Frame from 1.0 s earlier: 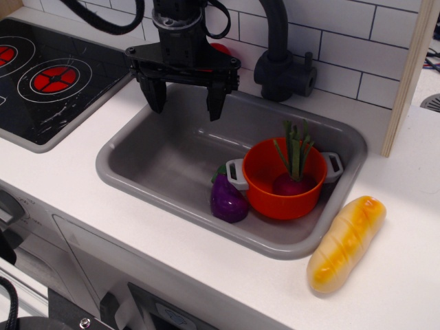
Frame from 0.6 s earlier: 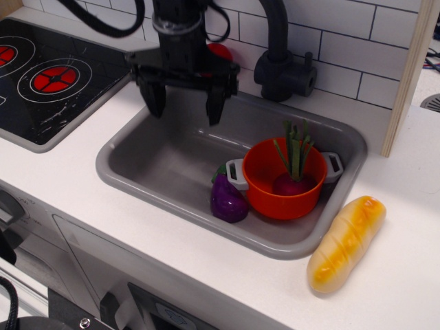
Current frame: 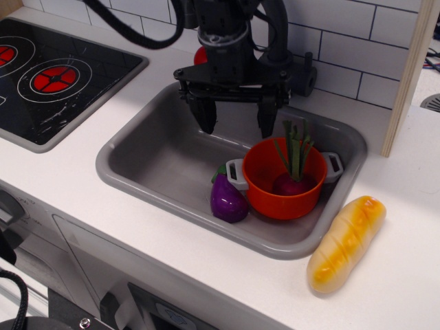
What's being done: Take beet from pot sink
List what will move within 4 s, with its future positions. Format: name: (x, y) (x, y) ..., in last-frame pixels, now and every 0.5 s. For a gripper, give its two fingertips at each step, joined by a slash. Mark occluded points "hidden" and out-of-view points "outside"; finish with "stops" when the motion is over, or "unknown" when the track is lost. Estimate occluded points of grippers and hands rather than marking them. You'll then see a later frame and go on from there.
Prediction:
purple beet with green stalks: (295, 171) (295, 171) (295, 171) (296, 172) (301, 148) (241, 136) (190, 137) (176, 141) (187, 150)
black robot gripper: (208, 133)/(266, 138) (262, 147)/(322, 150) (278, 148)/(326, 151) (297, 150)/(317, 151) (294, 118)/(307, 115) (231, 104)/(244, 102) (177, 105)/(190, 103) (164, 110)/(178, 109) (168, 114)/(192, 112)

